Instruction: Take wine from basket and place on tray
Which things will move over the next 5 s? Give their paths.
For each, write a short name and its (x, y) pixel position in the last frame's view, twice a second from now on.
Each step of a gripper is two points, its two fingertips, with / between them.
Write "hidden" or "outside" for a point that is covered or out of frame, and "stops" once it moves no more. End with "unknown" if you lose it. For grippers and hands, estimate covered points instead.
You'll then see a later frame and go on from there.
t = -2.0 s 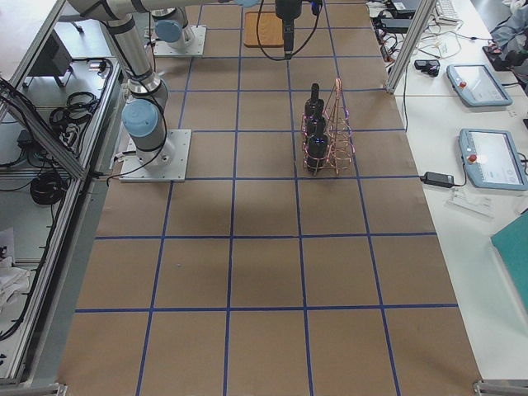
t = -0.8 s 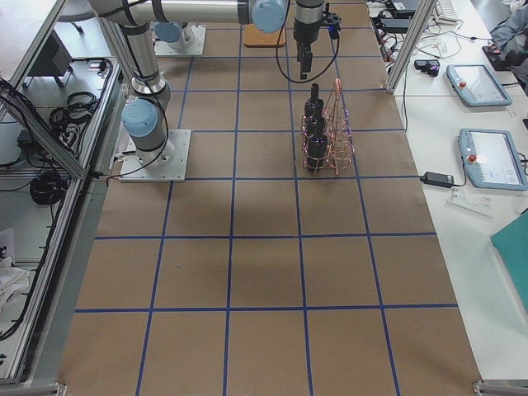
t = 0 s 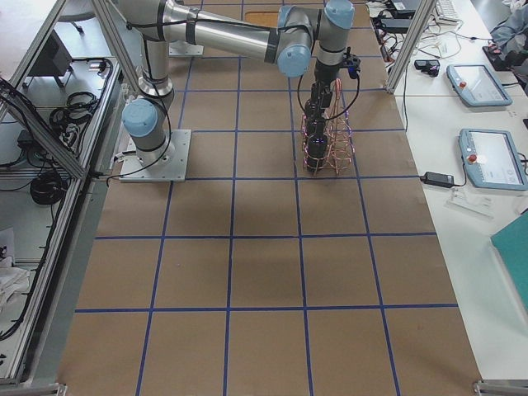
dark wine bottle: (316, 130) (316, 130) (308, 116) (298, 100) (288, 84) (276, 69) (264, 55) (260, 52) (257, 52) stops
right gripper: (320, 107)/(319, 100) (319, 110)/(319, 106) (311, 94)/(311, 89) (303, 74)/(303, 70) (292, 57)/(292, 53) (278, 45)/(278, 41) (264, 34)/(264, 30) (264, 33)/(264, 29) (268, 36)/(268, 32) (272, 39)/(272, 34) (281, 48)/(281, 43)

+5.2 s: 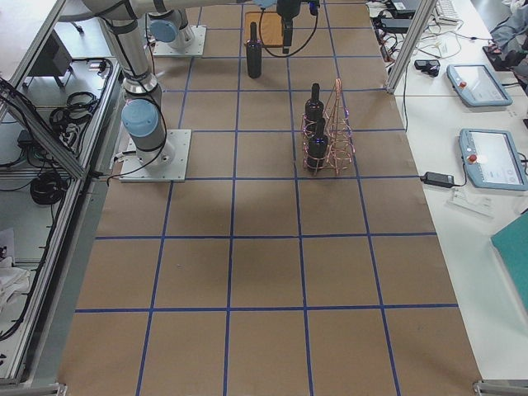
dark wine bottle: (253, 53) (253, 53) (253, 53) (253, 53) (254, 52) (259, 35) (265, 18) (267, 7) (266, 7) stops

